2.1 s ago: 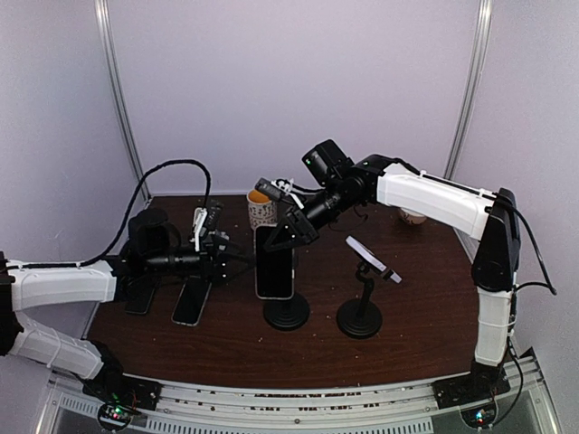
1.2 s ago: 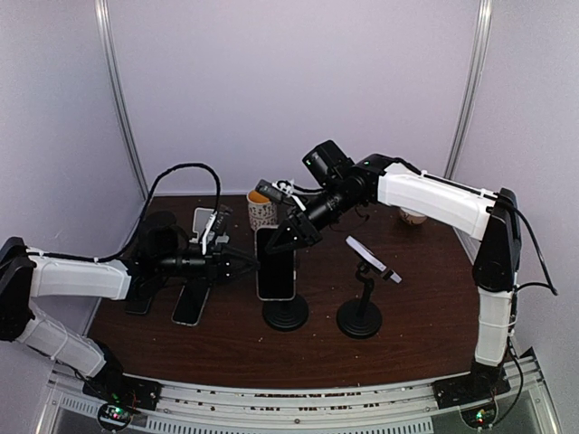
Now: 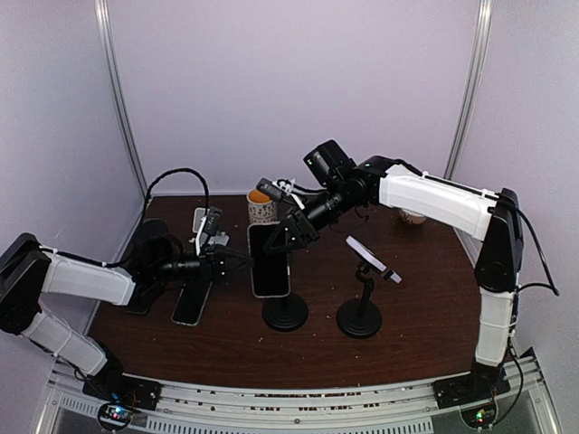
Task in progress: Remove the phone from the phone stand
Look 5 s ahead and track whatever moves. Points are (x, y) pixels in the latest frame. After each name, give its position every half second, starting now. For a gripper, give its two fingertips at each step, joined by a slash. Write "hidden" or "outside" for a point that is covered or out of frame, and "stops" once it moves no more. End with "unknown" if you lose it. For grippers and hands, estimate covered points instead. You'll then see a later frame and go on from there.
black phone in clear case: (269, 259) (268, 259) (268, 259) (267, 260) (269, 263) (269, 264) (270, 266) (272, 268) stops
left gripper: (254, 259)/(254, 264) (253, 259)/(253, 263) (253, 259)/(253, 263) (247, 255)/(249, 262) (227, 243)/(238, 268) (237, 251)/(248, 278) (251, 257)/(260, 278) (260, 265)/(267, 279) stops
right gripper: (263, 250)/(268, 247) (257, 241)/(262, 239) (254, 237)/(258, 235) (253, 240)/(257, 238) (253, 245)/(258, 242) (253, 246)/(257, 243) (254, 247)/(259, 244) (256, 250)/(260, 247) (255, 253)/(259, 249) (254, 256)/(258, 252) (254, 258)/(258, 254)

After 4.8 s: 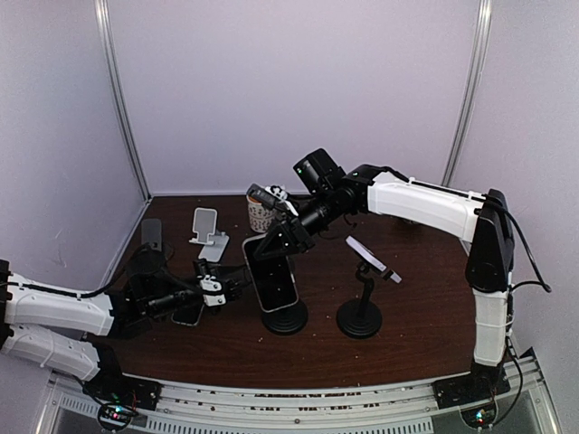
black phone in clear case: (271, 273) (271, 273) (271, 275) (267, 275) (260, 266) (271, 241) (304, 220) (318, 217) (324, 220) stops
black round-base phone stand: (282, 297) (283, 297) (284, 298) (283, 300) (280, 294) (278, 289) (271, 280) (272, 266) (262, 239) stops
left gripper: (261, 269)/(265, 278) (262, 269)/(265, 277) (262, 268)/(266, 277) (261, 267)/(264, 275) (261, 266)/(265, 274) (261, 258)/(264, 266) (261, 248)/(265, 255) (265, 236)/(269, 243) (262, 211)/(265, 218) (259, 205)/(266, 213) (252, 201)/(265, 210)
right gripper: (253, 258)/(258, 253) (254, 259)/(259, 255) (254, 261)/(259, 257) (250, 260)/(254, 256) (244, 247)/(249, 244) (257, 218)/(261, 216) (296, 195)/(301, 193) (311, 192)/(315, 190) (317, 195)/(322, 193) stops

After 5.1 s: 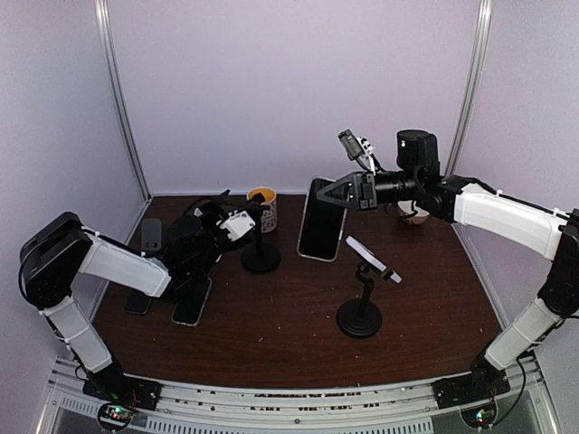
black phone in clear case: (323, 220) (323, 220) (316, 221) (301, 224) (293, 226) (290, 231) (284, 250) (259, 281) (253, 298) stops
left gripper: (251, 201)/(265, 210) (226, 207)/(252, 234) (206, 197)/(241, 221) (259, 217)/(284, 234) (287, 232)/(307, 249) (290, 239)/(307, 251) (284, 259)/(300, 267) (259, 290)/(275, 294) (253, 306)/(268, 309) (247, 305)/(263, 308) (248, 307)/(264, 310)
right gripper: (316, 195)/(320, 193) (317, 196)/(321, 194) (310, 196)/(313, 194) (299, 199)/(302, 197) (291, 202)/(294, 199) (287, 206)/(289, 202) (278, 206)/(283, 199) (308, 181)/(312, 177) (332, 178)/(335, 174) (337, 181)/(340, 175) (337, 181)/(341, 175)

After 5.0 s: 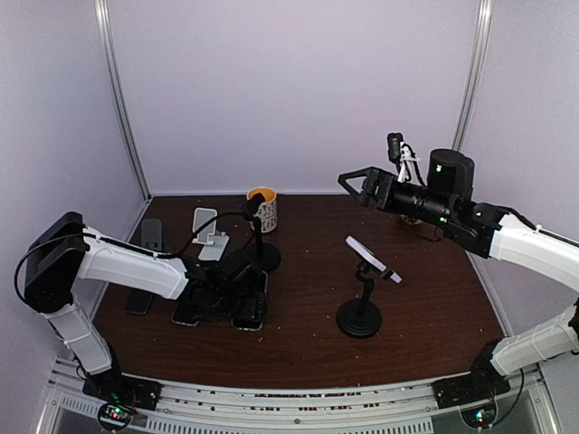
phone in white case: (374, 259) (374, 259) (374, 259) (374, 259) (374, 259) (374, 259) (372, 259) (367, 263) (362, 270) (356, 296) (351, 306)
black round-base clamp stand: (361, 300) (361, 300) (361, 300) (361, 300) (361, 300) (361, 300) (360, 300) (356, 303) (351, 310) (342, 331) (338, 335)
left gripper: (248, 307)/(264, 310) (245, 306)/(265, 310) (248, 291)/(270, 296) (281, 286)/(304, 298) (334, 269)/(356, 278) (359, 259)/(377, 269) (363, 248)/(382, 260) (354, 240)/(373, 262) (347, 237)/(362, 270) (357, 258)/(349, 292) (362, 268)/(340, 303)
right gripper: (337, 181)/(341, 175) (337, 181)/(341, 176) (340, 182)/(344, 176) (359, 186)/(363, 181) (377, 196)/(379, 191) (382, 195)/(385, 190) (384, 194)/(387, 190) (385, 201)/(388, 196) (385, 212)/(388, 207) (377, 245)/(379, 239) (362, 277)/(362, 269)

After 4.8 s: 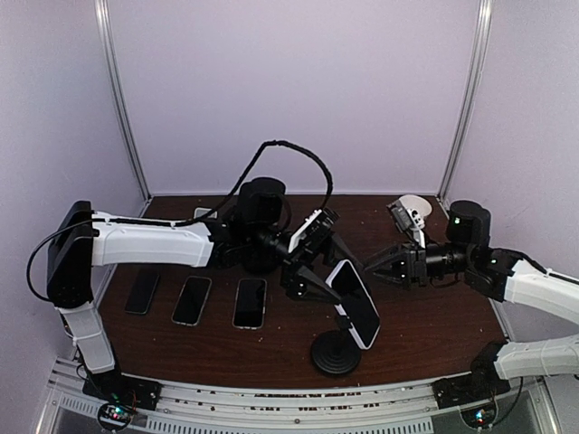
left gripper: (364, 266)/(342, 301) (359, 272)/(336, 307) (356, 273)/(332, 310) (356, 272)/(331, 310) (355, 261)/(334, 300) (331, 228)/(325, 269) (266, 198)/(286, 213) (289, 220)/(302, 231) (300, 219)/(309, 227) (330, 255)/(339, 263) (334, 265)/(344, 273)
right gripper: (364, 272)/(364, 265) (360, 288)/(359, 279) (358, 313)/(360, 297) (360, 326)/(362, 309) (358, 321)/(361, 305) (357, 319)/(362, 303) (363, 310)/(366, 294) (372, 293)/(376, 279) (377, 278)/(384, 267) (380, 273)/(391, 259) (387, 269)/(394, 255)

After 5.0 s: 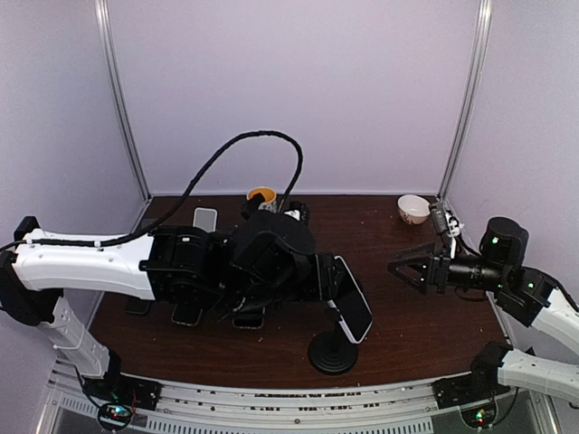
phone in white case: (344, 299) (344, 299) (332, 291) (330, 288) (346, 289) (346, 288) (341, 289) (338, 289) (335, 290) stops
black round-base clamp stand: (336, 332) (336, 332) (324, 323) (322, 312) (342, 320) (342, 317) (335, 318) (332, 319) (328, 322) (328, 325) (327, 327)
left gripper: (334, 266)/(344, 274) (332, 271)/(342, 279) (323, 262)/(329, 267) (327, 258)/(330, 264) (347, 257)/(350, 263) (349, 256)/(352, 262) (345, 259)/(348, 265) (309, 231)/(316, 253) (295, 253)/(298, 290) (323, 278)/(322, 298) (308, 278)/(312, 299)
right gripper: (387, 269)/(394, 255) (388, 262)/(398, 247) (389, 251)/(396, 238) (384, 255)/(386, 241) (374, 262)/(376, 252) (356, 274)/(361, 265) (347, 272)/(353, 267) (345, 271)/(351, 267) (342, 271)/(348, 268) stops

